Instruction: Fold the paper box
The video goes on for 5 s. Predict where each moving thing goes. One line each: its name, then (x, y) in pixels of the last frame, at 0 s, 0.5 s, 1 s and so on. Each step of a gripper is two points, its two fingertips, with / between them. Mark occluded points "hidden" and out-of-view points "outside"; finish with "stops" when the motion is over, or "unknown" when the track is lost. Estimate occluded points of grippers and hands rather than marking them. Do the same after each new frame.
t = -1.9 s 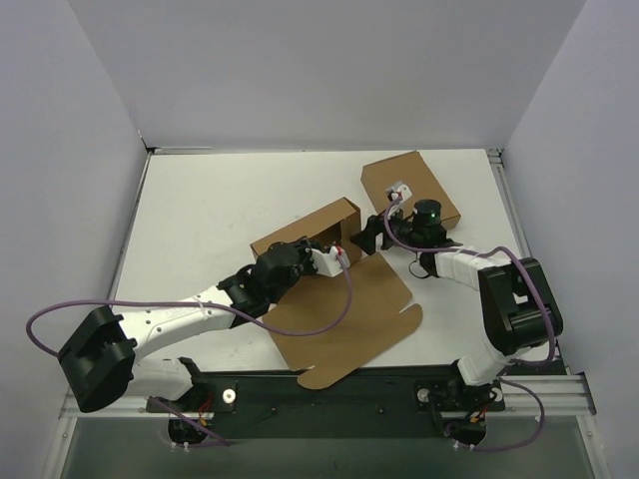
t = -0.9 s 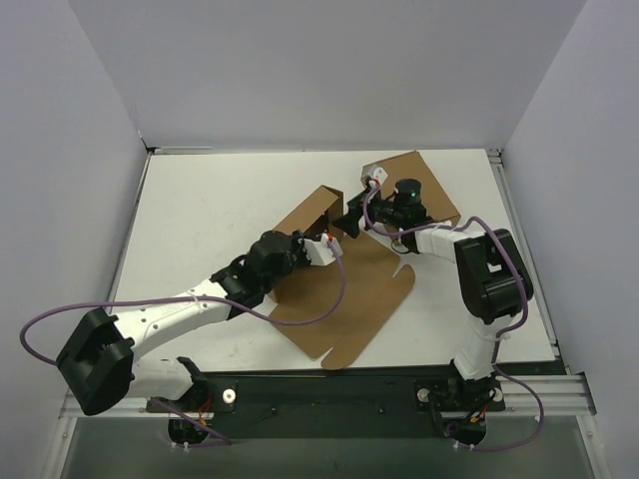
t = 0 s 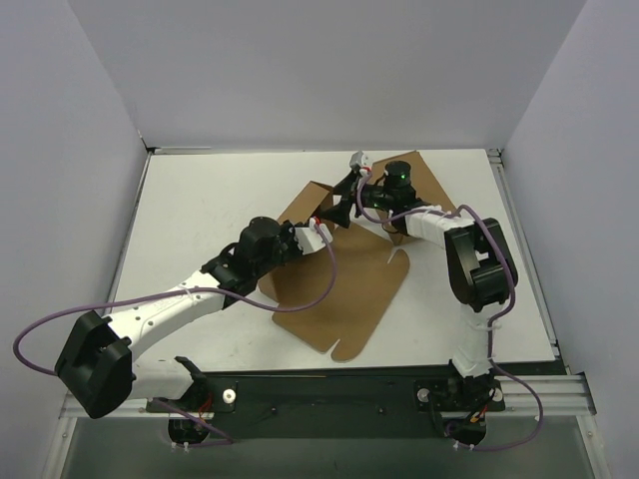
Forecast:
unfolded brown cardboard box: (330, 274) (327, 271) (325, 273) (323, 273) (323, 273) (317, 277) (311, 301) (321, 305) (325, 304) (328, 302) (331, 298)
robot's left gripper: (299, 233)/(299, 233) (292, 228)/(292, 228) (286, 224)/(286, 224) (289, 228)/(289, 228) (288, 228)/(288, 228) (280, 222)/(280, 222) (287, 230)/(287, 230) (310, 248)/(310, 248) stops
robot's right gripper: (321, 215)/(330, 192) (317, 211)/(325, 191) (318, 236)/(333, 215) (342, 215)/(367, 204) (333, 205)/(353, 196) (334, 207)/(337, 205) (347, 239)/(350, 238) (369, 248)/(395, 246) (375, 250)/(392, 249) (359, 248)/(376, 237) (349, 242)/(364, 226)

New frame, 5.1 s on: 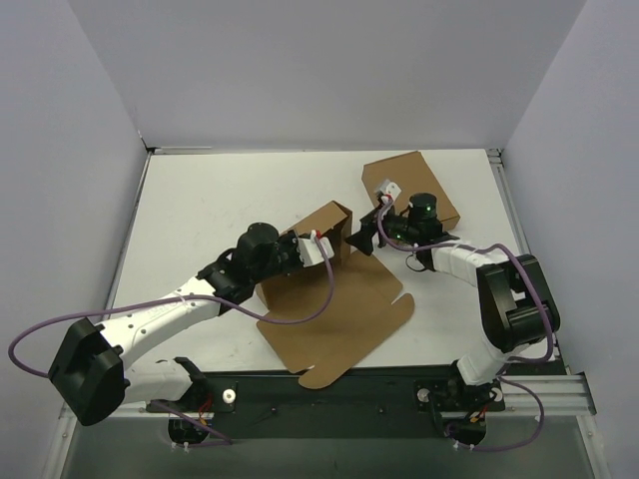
unfolded brown cardboard box: (332, 296) (329, 292) (322, 295) (313, 303) (305, 314) (303, 316) (316, 313) (324, 307) (331, 300) (332, 305) (327, 305)
robot's left gripper: (309, 245)/(309, 245) (307, 250)/(307, 250) (303, 209)/(318, 236) (294, 205)/(309, 235) (291, 215)/(306, 247) (293, 220)/(305, 245) (307, 243)/(307, 243) (309, 253)/(309, 253) (307, 264)/(307, 264) (302, 270)/(302, 270) (298, 269)/(298, 269)
robot's right gripper: (347, 239)/(361, 220) (338, 227)/(346, 203) (332, 223)/(339, 211) (330, 226)/(333, 224) (358, 238)/(361, 237) (364, 248)/(367, 247) (367, 251)/(387, 247) (391, 214)/(417, 221) (381, 266)/(402, 273) (378, 265)/(391, 268) (370, 260)/(374, 260)

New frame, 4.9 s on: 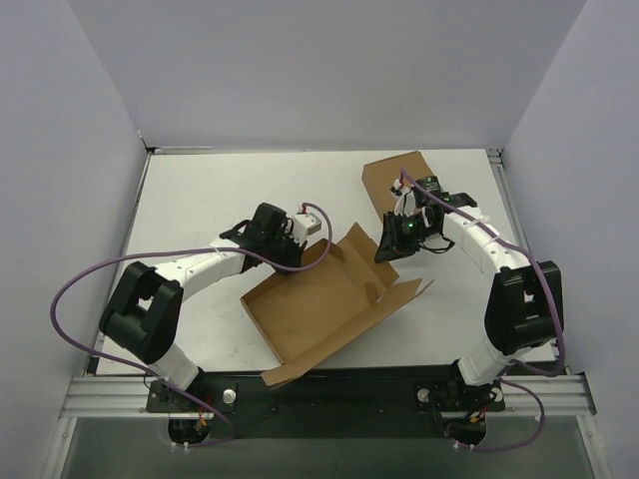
unfolded brown cardboard box: (326, 302) (328, 319) (331, 326) (335, 330) (326, 338) (322, 341) (321, 339) (321, 336) stops
robot's left gripper: (300, 268)/(300, 268) (300, 270)/(300, 270) (299, 261)/(299, 261) (302, 263)/(302, 263) (297, 274)/(297, 274) (297, 280)/(297, 280) (298, 284)/(298, 284) (297, 288)/(297, 288) stops
robot's right gripper: (375, 260)/(380, 260) (358, 266)/(370, 265) (387, 233)/(405, 238) (383, 263)/(399, 269) (372, 274)/(383, 281) (358, 291)/(371, 296) (348, 297)/(364, 298) (343, 300)/(361, 297) (340, 300)/(360, 296) (337, 299)/(359, 294) (333, 300)/(355, 293)

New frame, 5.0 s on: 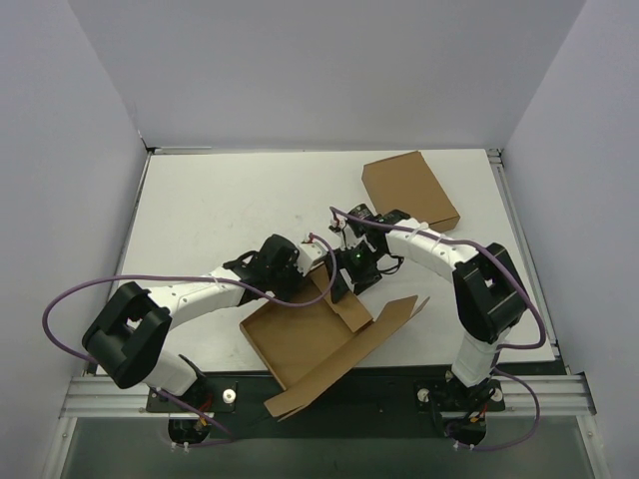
robot's left gripper: (297, 289)/(297, 289) (294, 296)/(294, 296) (293, 295)/(293, 295) (291, 293)/(291, 293) (288, 298)/(288, 298) (291, 299)/(291, 299) (300, 278)/(310, 286) (307, 269)/(317, 277) (307, 270)/(316, 276) (308, 268)/(317, 274) (299, 265)/(315, 274)
robot's right gripper: (333, 300)/(355, 293) (331, 302)/(351, 294) (329, 300)/(351, 293) (329, 297)/(351, 289) (327, 299)/(349, 291) (327, 300)/(348, 293) (326, 302)/(344, 292) (327, 298)/(346, 289) (327, 296)/(347, 287) (327, 289)/(353, 276) (325, 292)/(351, 280)

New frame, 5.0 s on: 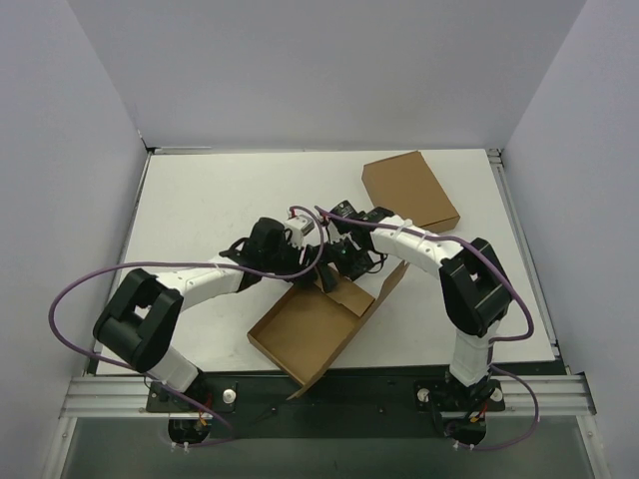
unfolded brown cardboard box: (318, 325) (317, 330) (325, 346) (328, 365) (325, 369) (320, 372) (318, 371) (321, 368) (321, 371) (318, 376) (316, 377)
robot's left gripper: (301, 267)/(316, 276) (293, 262)/(308, 273) (297, 317)/(298, 319) (296, 293)/(296, 293) (293, 277)/(293, 277) (288, 280)/(288, 280) (283, 282)/(283, 282) (285, 278)/(285, 278) (288, 280)/(288, 280) (290, 283)/(290, 283) (290, 284)/(290, 284)
robot's right gripper: (326, 291)/(351, 280) (326, 292)/(352, 281) (326, 293)/(351, 283) (343, 288)/(369, 273) (352, 296)/(379, 281) (359, 296)/(364, 293) (343, 307)/(372, 295) (393, 266)/(432, 267) (365, 293)/(389, 292) (347, 315)/(365, 308) (331, 326)/(350, 312)

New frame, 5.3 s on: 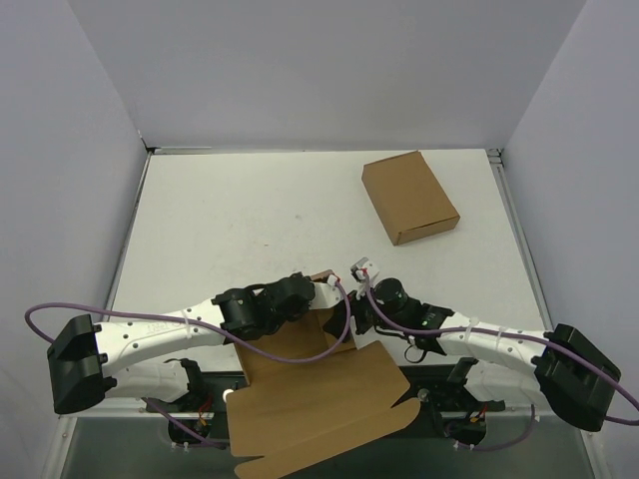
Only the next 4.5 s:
unfolded brown cardboard box: (316, 377) (329, 374) (337, 376) (340, 378) (343, 379) (344, 376) (340, 373) (336, 369) (336, 360) (333, 357)
robot's left gripper: (289, 284)/(289, 284) (291, 283)/(291, 283) (297, 288)/(297, 288) (300, 291)/(300, 291) (303, 289)/(303, 289) (301, 287)/(301, 287) (296, 282)/(296, 282) (286, 269)/(297, 289) (254, 252)/(282, 267) (246, 302)/(271, 308)
robot's right gripper: (325, 325)/(345, 309) (338, 308)/(350, 302) (340, 305)/(357, 298) (346, 305)/(358, 298) (351, 302)/(358, 299) (350, 297)/(357, 294) (349, 292)/(356, 289) (364, 293)/(370, 291) (370, 293)/(377, 292) (370, 290)/(377, 289)

